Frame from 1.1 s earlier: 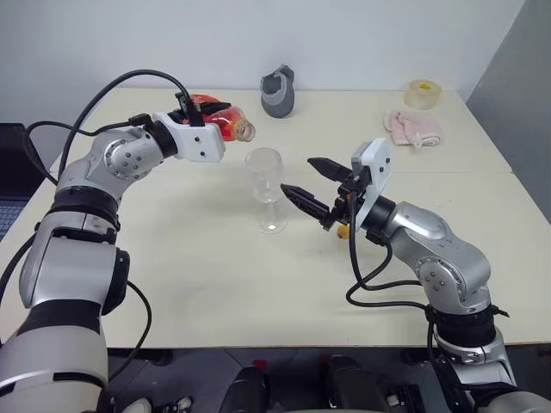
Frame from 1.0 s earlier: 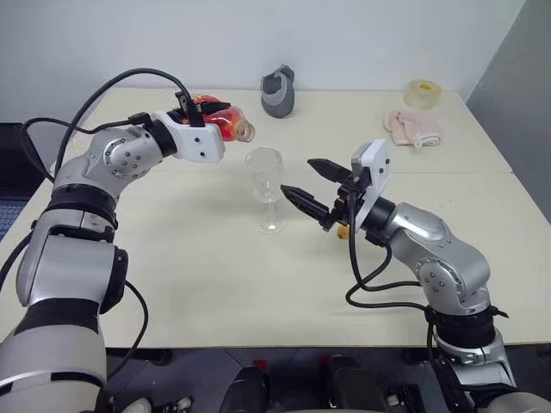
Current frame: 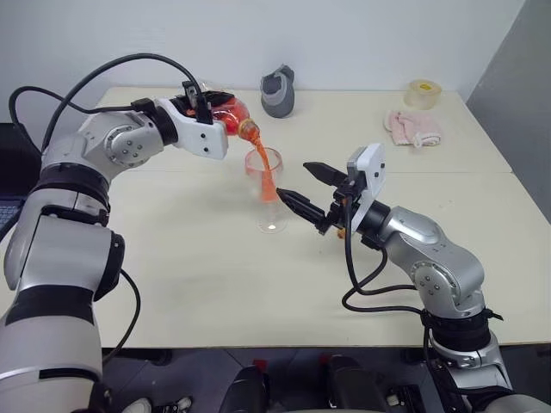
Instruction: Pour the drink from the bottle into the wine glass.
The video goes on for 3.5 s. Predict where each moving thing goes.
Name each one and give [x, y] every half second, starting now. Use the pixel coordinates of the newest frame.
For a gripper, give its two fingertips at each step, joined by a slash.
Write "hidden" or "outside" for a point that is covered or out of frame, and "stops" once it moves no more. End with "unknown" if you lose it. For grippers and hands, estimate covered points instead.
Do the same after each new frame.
plastic bottle of red drink: [220, 110] [216, 104] [216, 102] [211, 88] [190, 132] [179, 174] [185, 183] [187, 183]
left gripper: [234, 96]/[222, 120] [230, 89]/[218, 114] [230, 87]/[220, 113] [202, 78]/[219, 100] [174, 127]/[201, 133] [163, 170]/[192, 166] [166, 183]/[199, 179] [162, 190]/[201, 188]
right gripper: [303, 164]/[276, 188] [304, 163]/[277, 188] [305, 163]/[278, 188] [305, 164]/[279, 188] [314, 193]/[292, 225] [321, 212]/[302, 250] [323, 208]/[304, 244] [328, 206]/[309, 242]

